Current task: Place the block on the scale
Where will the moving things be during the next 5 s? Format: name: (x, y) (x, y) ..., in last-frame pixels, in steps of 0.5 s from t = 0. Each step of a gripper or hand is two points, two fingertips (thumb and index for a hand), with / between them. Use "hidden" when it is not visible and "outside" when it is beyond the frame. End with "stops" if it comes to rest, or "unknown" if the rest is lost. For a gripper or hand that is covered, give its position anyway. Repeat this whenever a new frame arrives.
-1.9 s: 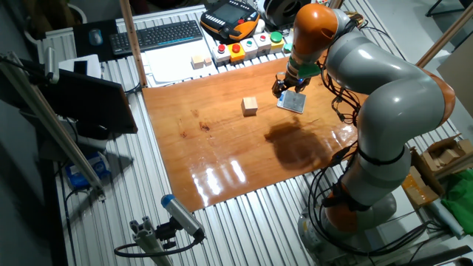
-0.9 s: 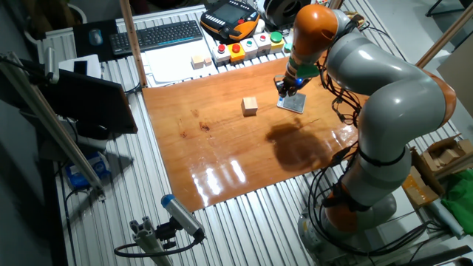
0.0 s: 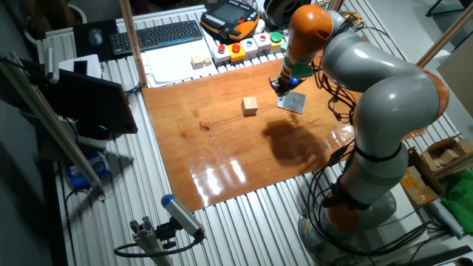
gripper: (280, 94)/(280, 94) (276, 95)/(276, 95) (271, 96)/(271, 96) (267, 98)/(267, 98) (264, 101)/(264, 101) (259, 104)/(259, 104) (259, 104)/(259, 104) (259, 103)/(259, 103) (257, 102)/(257, 102) (253, 102)/(259, 101) (247, 102)/(261, 100)

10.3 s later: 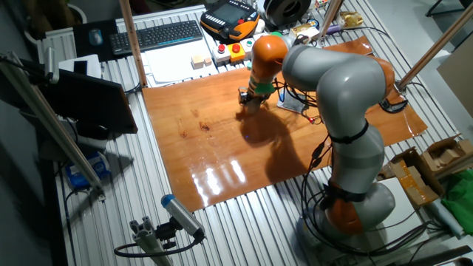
wooden cube block: (251, 104) (259, 101) (267, 100) (272, 97) (277, 97) (279, 97) (279, 97) (282, 97) (292, 97) (297, 95) (298, 94)
gripper: (244, 104)/(257, 102) (251, 101)/(264, 99) (259, 99)/(272, 97) (265, 97)/(278, 95) (269, 97)/(282, 95) (269, 98)/(282, 95) (269, 98)/(281, 95) (274, 98)/(287, 94) (284, 97)/(296, 93) (286, 96)/(299, 93) (288, 96)/(300, 93)

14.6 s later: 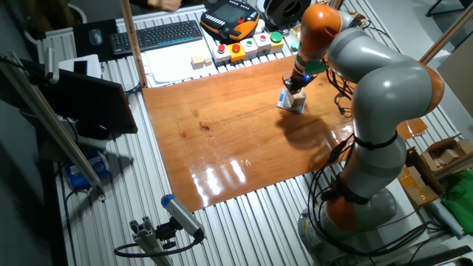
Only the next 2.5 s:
human hand: (180, 1)/(179, 6) (173, 8)/(171, 13) (173, 13)/(174, 19) (181, 17)/(183, 25) (177, 20)/(178, 27) (172, 21)/(174, 28)

